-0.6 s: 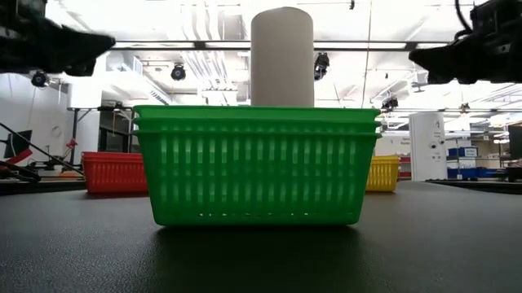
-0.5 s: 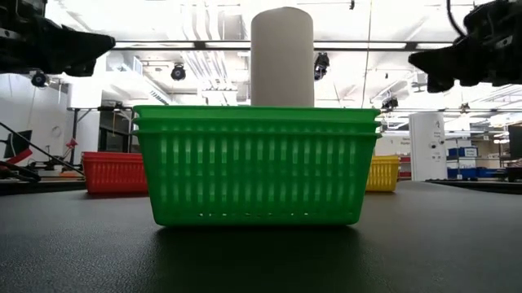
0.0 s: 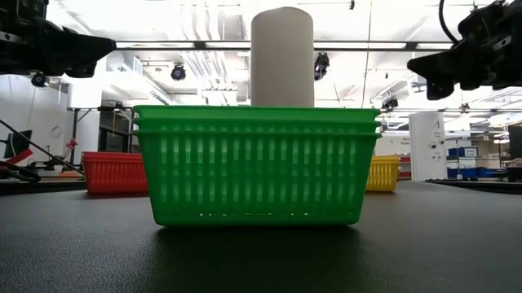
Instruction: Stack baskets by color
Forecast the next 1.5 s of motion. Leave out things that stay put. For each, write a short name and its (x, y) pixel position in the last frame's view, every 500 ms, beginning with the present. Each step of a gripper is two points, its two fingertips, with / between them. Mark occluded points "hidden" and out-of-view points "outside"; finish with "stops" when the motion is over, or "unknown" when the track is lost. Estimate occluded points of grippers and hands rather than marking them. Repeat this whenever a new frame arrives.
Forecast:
left gripper: (116, 42)/(114, 46) (117, 45)/(115, 50) (118, 52)/(116, 56) (119, 56)/(117, 60)

